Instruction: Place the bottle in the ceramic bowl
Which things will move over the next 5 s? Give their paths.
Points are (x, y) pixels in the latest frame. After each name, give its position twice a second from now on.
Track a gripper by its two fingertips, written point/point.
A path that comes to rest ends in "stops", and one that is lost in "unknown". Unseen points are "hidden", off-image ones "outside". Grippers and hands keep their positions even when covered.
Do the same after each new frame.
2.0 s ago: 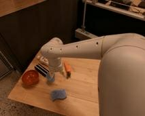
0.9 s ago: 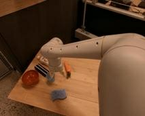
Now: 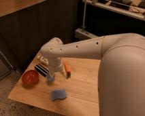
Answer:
robot's right gripper: (50, 76)/(65, 75) (50, 76)/(65, 75) (49, 75)/(63, 73) (45, 68)/(58, 64) (45, 56)/(57, 52) (45, 54)/(55, 49) (44, 56)/(53, 50) (42, 56)/(51, 51) (42, 60)/(51, 54) (42, 62)/(51, 55) (43, 61)/(51, 55)

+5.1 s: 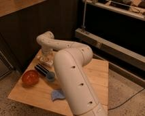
clear plastic bottle with white cap: (46, 61) (46, 61) (46, 61) (46, 61) (46, 61) (46, 60) (44, 59) (42, 57) (41, 56) (38, 59) (34, 62)
robot's right gripper: (43, 62)/(51, 56) (43, 64)/(52, 58) (43, 65)/(51, 59) (43, 64)/(50, 58) (42, 64)/(49, 58) (40, 63)/(48, 58) (41, 58)/(42, 57) (41, 53)/(42, 52) (39, 52)/(40, 52) (36, 55)/(37, 54) (31, 57)/(31, 57)

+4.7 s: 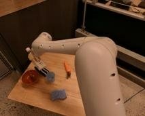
clear plastic bottle with white cap: (36, 60) (32, 63) (31, 70) (28, 71) (27, 71) (27, 71) (26, 72) (26, 72) (26, 72) (26, 74) (26, 75)
robot's right gripper: (34, 55)/(35, 55) (30, 59)/(31, 58) (29, 64)/(30, 64) (25, 67)/(26, 66) (23, 66)/(24, 65) (23, 67)/(24, 66) (21, 70)/(25, 66) (17, 73)/(27, 64) (15, 74)/(28, 63) (16, 73)/(28, 63) (17, 67)/(31, 58)

